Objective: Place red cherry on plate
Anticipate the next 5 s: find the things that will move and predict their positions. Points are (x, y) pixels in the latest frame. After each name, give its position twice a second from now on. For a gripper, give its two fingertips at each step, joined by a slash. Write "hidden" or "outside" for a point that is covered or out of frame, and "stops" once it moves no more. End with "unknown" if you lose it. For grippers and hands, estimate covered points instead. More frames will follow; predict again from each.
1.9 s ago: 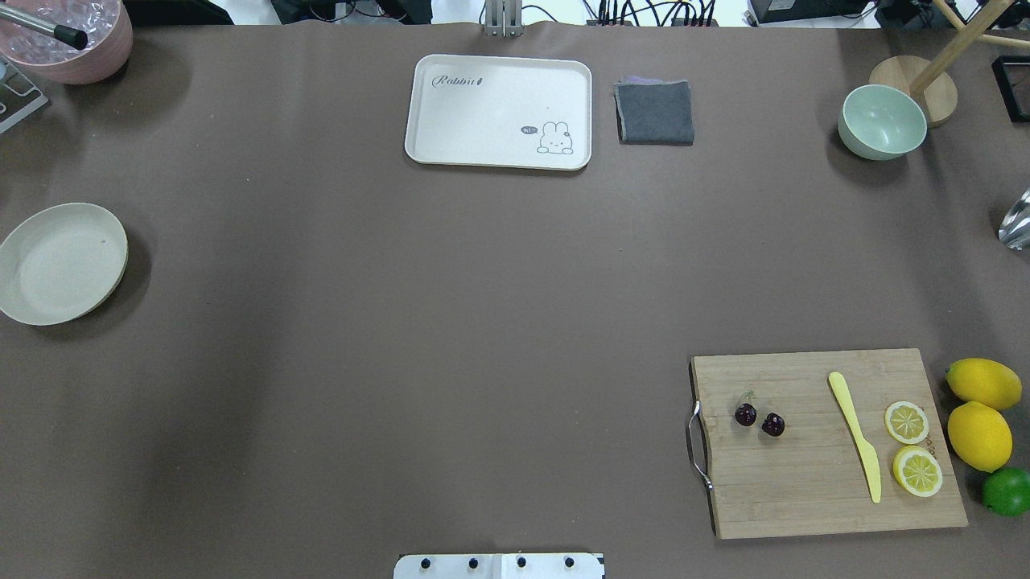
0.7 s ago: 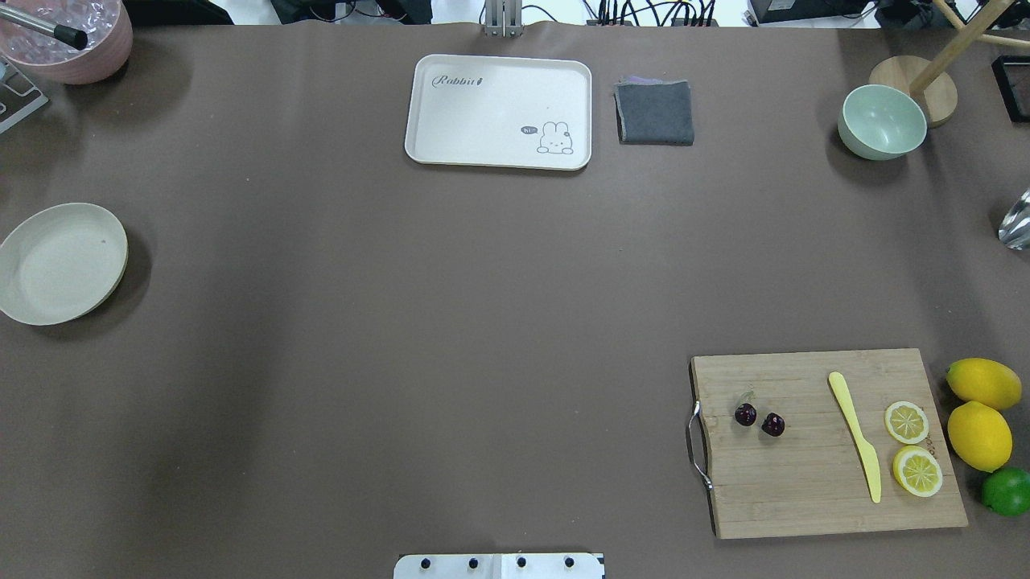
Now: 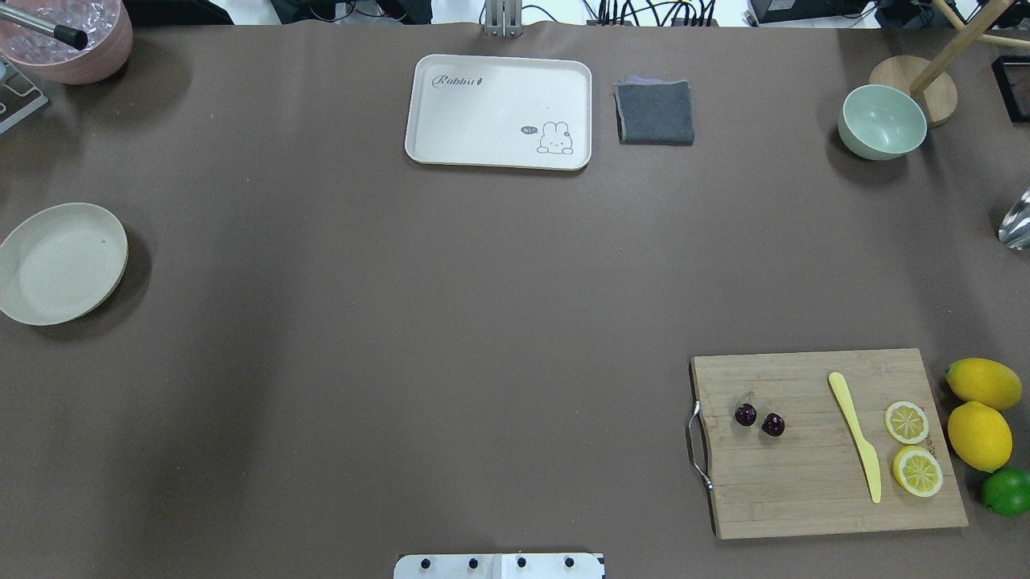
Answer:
robot's left gripper: outside outside outside outside outside outside outside outside/(22, 250) outside/(42, 268) (14, 273)/(25, 273) outside

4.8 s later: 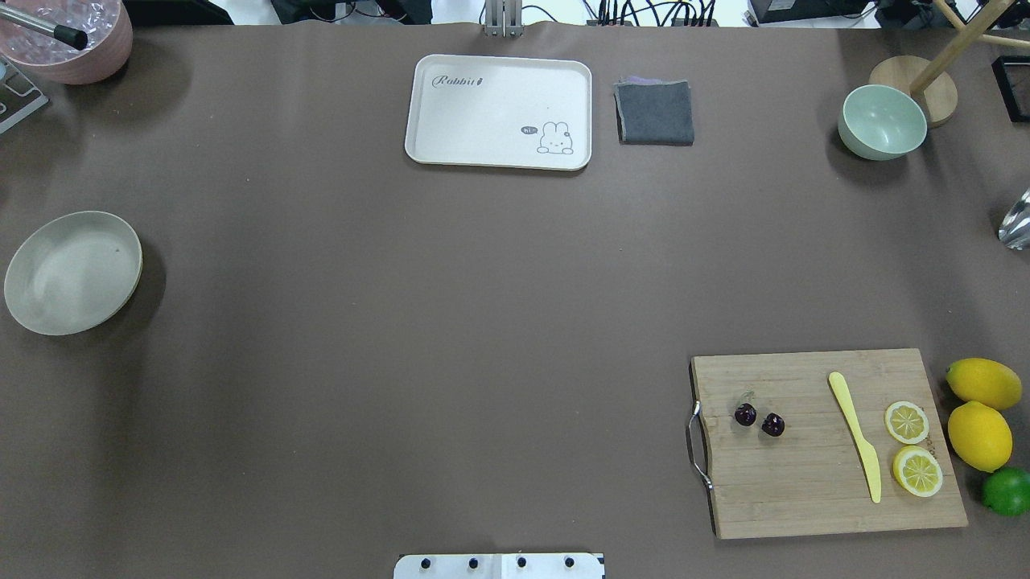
round cream plate: (72, 273) (72, 273) (72, 273) (72, 273) (70, 276) (68, 278) (77, 265) (98, 223) (168, 199) (347, 214) (483, 244)
robot's left gripper: outside outside outside/(12, 255) (8, 280)/(39, 280) (21, 288)/(35, 288) (19, 286)/(29, 286) (20, 267)/(23, 267) (33, 223)/(36, 222) (153, 192)/(156, 191) (332, 225)/(335, 222) (434, 274)/(437, 272)
robot's right gripper: outside outside outside outside outside outside outside outside outside (970, 183)/outside (848, 209)/(912, 207)

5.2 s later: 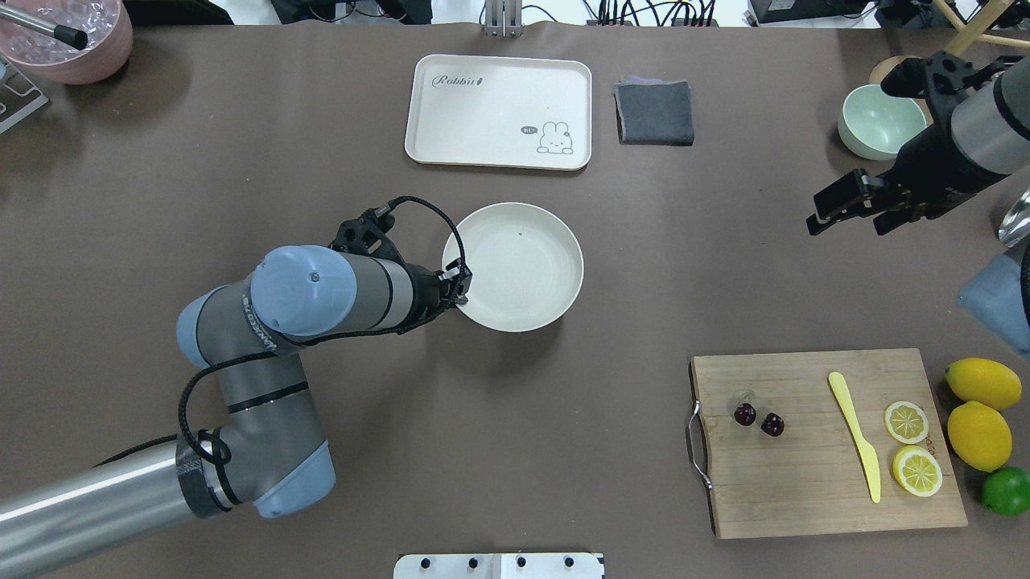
round cream plate: (513, 267) (512, 279) (511, 292) stops
pair of dark red cherries: (760, 418) (760, 418) (760, 418) (760, 418) (760, 418) (760, 418) (757, 418) (755, 418) (723, 379) (635, 333) (521, 296)
robot's left gripper: (461, 300)/(465, 298) (468, 330)/(471, 328) (448, 320)/(464, 308) (408, 296)/(457, 264) (389, 277)/(442, 251) (387, 275)/(441, 250) (387, 276)/(440, 251) (388, 276)/(441, 252) (374, 256)/(428, 232) (311, 198)/(369, 191) (267, 191)/(326, 184)
robot's right gripper: (811, 230)/(874, 229) (777, 281)/(837, 277) (761, 312)/(820, 305) (732, 365)/(788, 347) (719, 414)/(771, 386) (726, 424)/(772, 398) (731, 423)/(767, 402) (736, 414)/(751, 406) (728, 380)/(745, 372) (619, 328)/(637, 322) (501, 289)/(519, 284)

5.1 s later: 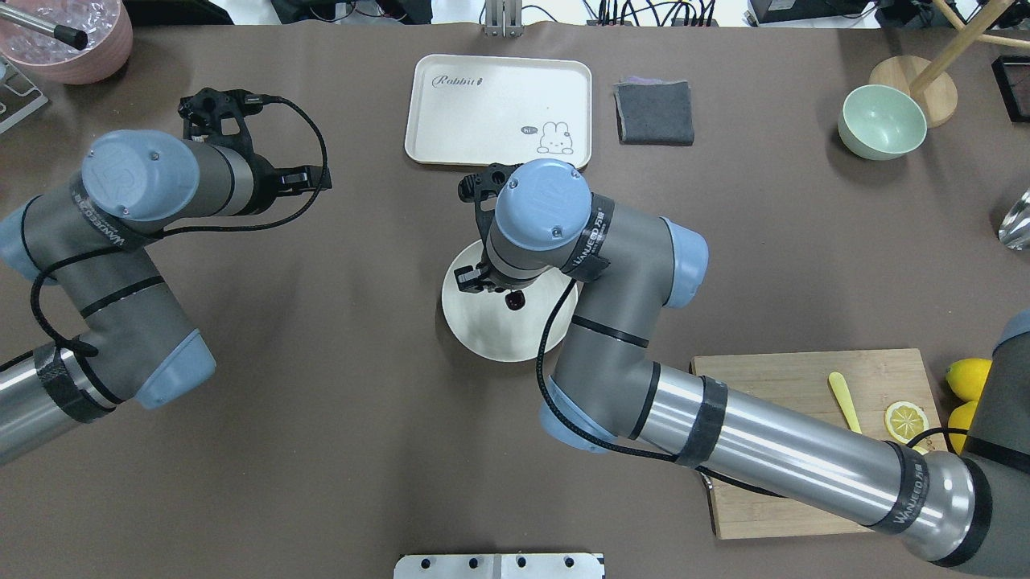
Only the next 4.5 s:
robot's left gripper: (264, 191)/(323, 183) (256, 188)/(314, 180) (254, 188)/(313, 180) (246, 191)/(305, 183) (158, 158)/(220, 155) outside/(65, 166) outside outside outside outside
robot's right gripper: (493, 285)/(511, 280) (482, 281)/(499, 276) (491, 291)/(510, 286) (488, 290)/(549, 274) (683, 213)/(753, 190) (948, 187)/(1016, 162) outside outside outside outside

